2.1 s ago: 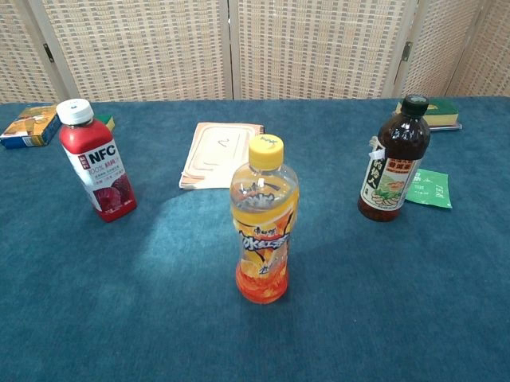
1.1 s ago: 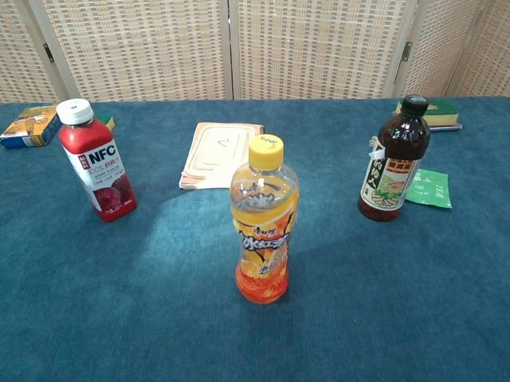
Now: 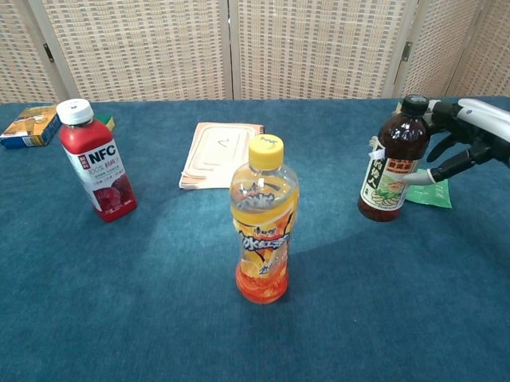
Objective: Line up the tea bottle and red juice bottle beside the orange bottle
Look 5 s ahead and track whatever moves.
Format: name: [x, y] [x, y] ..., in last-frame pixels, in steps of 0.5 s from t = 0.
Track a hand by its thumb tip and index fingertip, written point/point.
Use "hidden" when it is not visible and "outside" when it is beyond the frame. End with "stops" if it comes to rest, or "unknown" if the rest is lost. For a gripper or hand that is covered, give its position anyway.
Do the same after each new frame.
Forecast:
dark brown tea bottle: [394, 160] [397, 162] [388, 154] [368, 185] [362, 215] [368, 224] [371, 233] [375, 235] stops
right robot hand: [403, 179]/[405, 111] [386, 177]/[394, 127] [379, 174]/[386, 118] [364, 209]/[363, 143] [363, 243]/[352, 165] [370, 254]/[352, 178] [375, 263]/[347, 192] [384, 260]/[344, 165] [419, 232]/[372, 114] [482, 198]/[459, 82] outside

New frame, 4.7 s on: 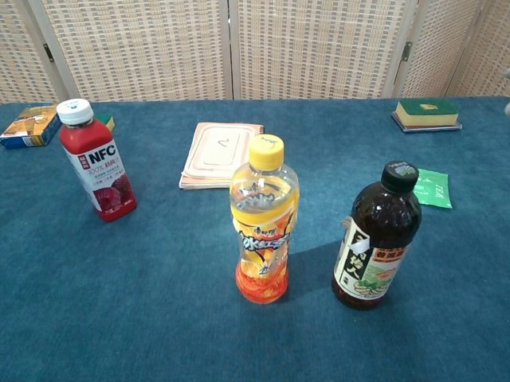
red NFC juice bottle: [96, 162] [96, 162] [96, 162] [96, 162] [96, 162] [96, 162] [96, 162] [96, 162] [95, 160] [76, 158] [52, 165]
left robot hand: outside outside outside [13, 170]/[15, 107] [43, 166]/[47, 111] [65, 170]/[67, 120] [88, 168]/[91, 120] [101, 166]/[100, 124] [102, 159]/[97, 125] [82, 159]/[85, 126] [56, 174]/[75, 135]

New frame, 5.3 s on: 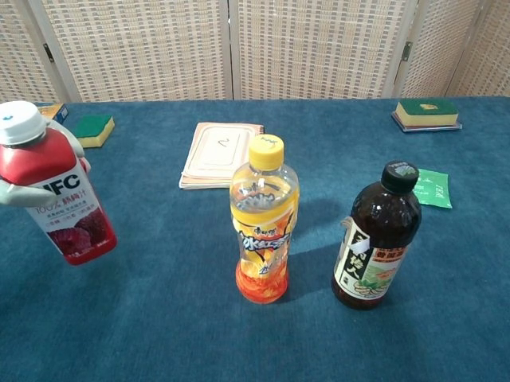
red NFC juice bottle: [54, 184] [85, 203] [116, 210] [140, 219] [152, 233] [155, 238] stops
left robot hand: [55, 198]/[83, 154] [88, 217]/[115, 173] [120, 224]/[145, 178] [147, 235]/[167, 188] [160, 252]/[177, 201] [163, 257]/[179, 207] [163, 249]/[177, 204] [159, 254]/[174, 187] [138, 261]/[159, 169] [95, 272]/[130, 174] [0, 269]/[36, 162]

